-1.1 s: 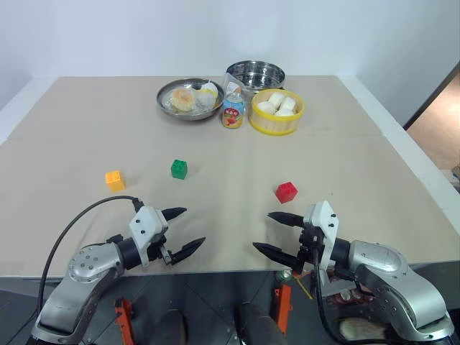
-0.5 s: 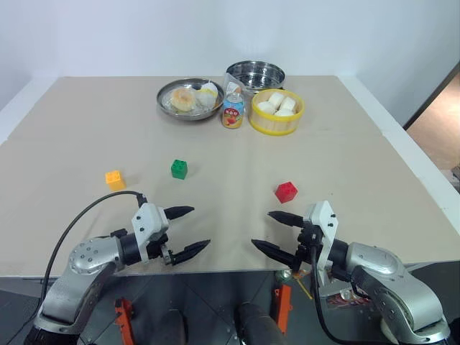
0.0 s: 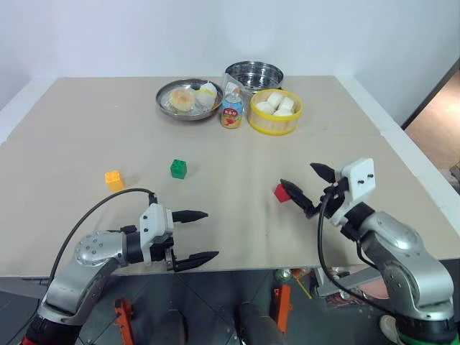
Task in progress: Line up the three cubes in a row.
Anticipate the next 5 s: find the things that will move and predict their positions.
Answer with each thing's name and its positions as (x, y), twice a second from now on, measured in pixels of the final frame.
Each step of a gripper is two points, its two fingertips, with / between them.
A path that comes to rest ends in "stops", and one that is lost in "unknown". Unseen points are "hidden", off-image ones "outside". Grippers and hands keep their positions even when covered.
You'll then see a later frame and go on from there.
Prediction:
red cube: (285, 192) (285, 192) (280, 193) (255, 201) (229, 208) stops
green cube: (177, 170) (177, 170) (177, 170) (177, 170) (177, 170) (177, 170) (177, 170) (177, 170) (177, 170) (175, 175) (185, 194)
left gripper: (208, 215)/(219, 252) (208, 218)/(218, 256) (204, 221)/(214, 259) (199, 221)/(210, 257) (193, 221)/(206, 254) (192, 218)/(206, 252) (175, 195)/(195, 218) (152, 165)/(181, 174) (157, 165)/(185, 171) (166, 170)/(184, 174) (184, 187)/(194, 198)
right gripper: (310, 164)/(280, 180) (301, 174)/(277, 183) (284, 186)/(267, 193) (254, 191)/(245, 203) (224, 196)/(223, 214) (221, 191)/(222, 220) (225, 171)/(222, 200) (231, 152)/(219, 181) (235, 147)/(220, 176) (239, 148)/(224, 176) (241, 161)/(230, 191)

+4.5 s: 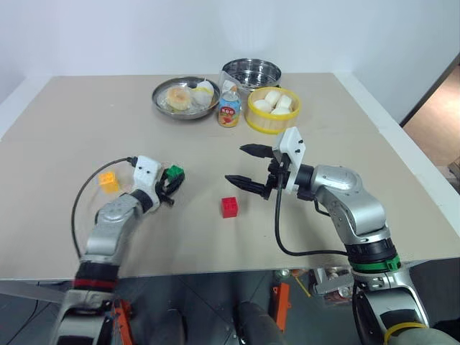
green cube: (175, 175) (185, 194) (194, 209) stops
yellow cube: (112, 181) (112, 181) (112, 181) (112, 181) (112, 181) (112, 181) (110, 181) (123, 189) (156, 209) (161, 213) (161, 214)
left gripper: (166, 170)/(184, 174) (184, 187)/(194, 198) (198, 200)/(201, 216) (193, 187)/(198, 213) (132, 166)/(156, 183) (82, 160)/(118, 161) (95, 172)/(118, 173) (117, 182)/(130, 188) (155, 199)/(162, 214) (162, 204)/(167, 220) (162, 205)/(167, 221)
right gripper: (239, 148)/(224, 176) (241, 161)/(230, 191) (243, 174)/(236, 206) (241, 177)/(236, 210) (234, 177)/(229, 210) (227, 177)/(224, 210) (229, 177)/(226, 210) (232, 177)/(228, 209) (235, 175)/(231, 208) (241, 174)/(236, 207) (242, 176)/(237, 209)

